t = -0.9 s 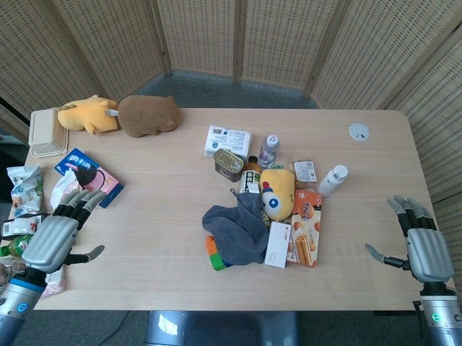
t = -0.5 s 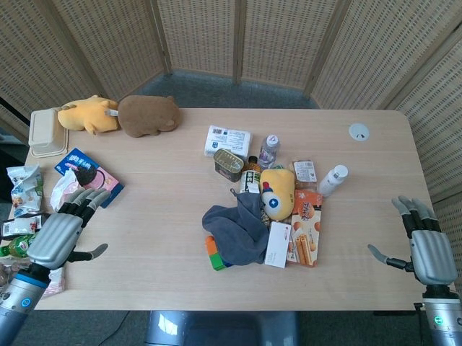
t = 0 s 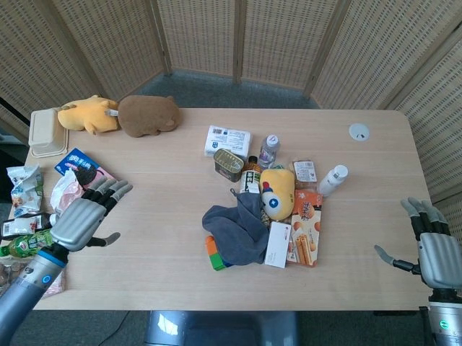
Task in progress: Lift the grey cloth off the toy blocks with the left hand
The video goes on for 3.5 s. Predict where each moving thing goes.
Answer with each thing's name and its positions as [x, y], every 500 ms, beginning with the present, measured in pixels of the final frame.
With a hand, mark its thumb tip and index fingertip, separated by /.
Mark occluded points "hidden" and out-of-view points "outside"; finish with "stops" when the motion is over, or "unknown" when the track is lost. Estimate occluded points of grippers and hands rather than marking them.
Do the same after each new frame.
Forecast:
grey cloth: [238, 230] [238, 230] [239, 230] [241, 230] [243, 230] [232, 218] [215, 188] [193, 159]
left robot hand: [119, 234]/[132, 187] [163, 237]/[188, 199] [196, 236]/[222, 202] [221, 234]/[248, 203] [231, 227]/[247, 207] [221, 215]/[229, 197] [198, 189]/[203, 170] [172, 163]/[172, 142]
right robot hand: [375, 247]/[402, 201] [391, 247]/[422, 203] [402, 249]/[437, 206] [410, 251]/[448, 208] [413, 251]/[452, 209] [408, 250]/[445, 208] [402, 249]/[437, 207] [398, 249]/[432, 206]

